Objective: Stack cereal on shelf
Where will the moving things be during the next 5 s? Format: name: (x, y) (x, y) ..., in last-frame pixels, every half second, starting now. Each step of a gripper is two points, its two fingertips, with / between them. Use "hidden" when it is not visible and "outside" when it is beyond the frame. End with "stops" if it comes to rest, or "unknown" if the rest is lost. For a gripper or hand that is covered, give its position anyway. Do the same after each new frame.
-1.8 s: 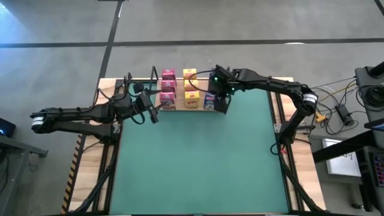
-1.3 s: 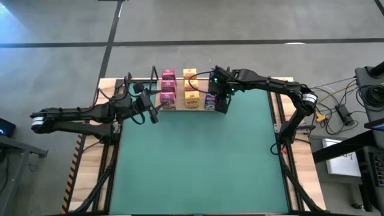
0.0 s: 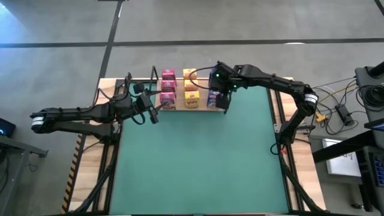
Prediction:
robot's right gripper: (216, 99)/(217, 90) (210, 91)/(211, 85) (207, 80)/(207, 79) (213, 80)/(213, 80) (213, 81)/(213, 81) (212, 82)/(212, 82) (210, 83)/(210, 83) (213, 73)/(213, 73) (215, 68)/(215, 68) (214, 73)/(214, 73) (214, 72)/(214, 72)

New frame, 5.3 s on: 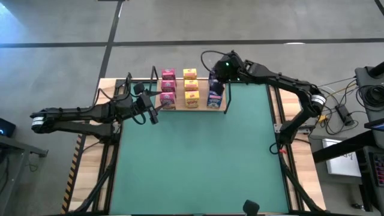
robot's left gripper: (163, 92)/(168, 102) (166, 102)/(168, 112) (161, 101)/(163, 110) stops
robot's right gripper: (213, 75)/(213, 75) (214, 96)/(214, 96) (222, 90)/(222, 90) (222, 82)/(222, 82) (220, 83)/(220, 83) (220, 83)/(220, 83) (219, 85)/(219, 85) (218, 86)/(218, 85) (218, 84)/(218, 84) (215, 72)/(215, 72) (214, 71)/(214, 71)

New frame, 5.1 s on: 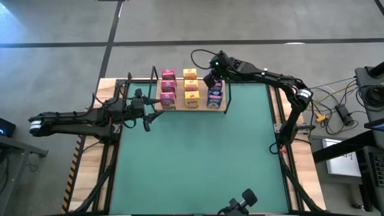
robot's right gripper: (213, 72)/(213, 72) (212, 72)/(212, 72) (212, 69)/(212, 69) (210, 67)/(210, 67) (210, 69)/(210, 69) (208, 72)/(208, 72) (208, 70)/(208, 70) (207, 69)/(207, 69) (204, 74)/(204, 74) (220, 69)/(220, 69) (220, 72)/(220, 72)

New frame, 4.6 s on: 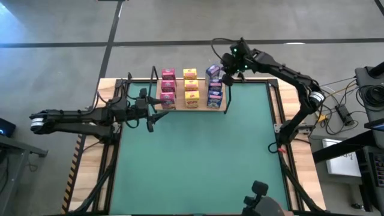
robot's left gripper: (167, 101)/(169, 111) (166, 97)/(169, 107) (179, 90)/(182, 101) (194, 76)/(197, 86) (207, 64)/(210, 73) (213, 62)/(217, 69) (212, 60)/(216, 69) (213, 63)/(216, 71) (213, 66)/(216, 74) (212, 68)/(214, 76) (211, 69)/(212, 77)
robot's right gripper: (221, 69)/(221, 69) (219, 75)/(219, 75) (217, 87)/(217, 87) (223, 94)/(223, 94) (221, 101)/(221, 101) stops

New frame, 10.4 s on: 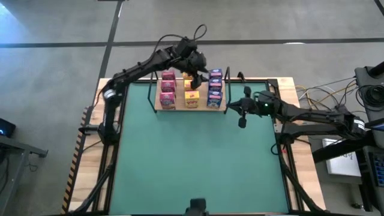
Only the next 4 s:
robot's left gripper: (209, 72)/(210, 79) (187, 96)/(187, 105) (152, 110)/(151, 119) (145, 113)/(145, 121) (152, 116)/(152, 122) stops
robot's right gripper: (225, 105)/(225, 105) (234, 110)/(234, 110) (243, 116)/(243, 116) (245, 122)/(245, 122) (244, 126)/(244, 126) stops

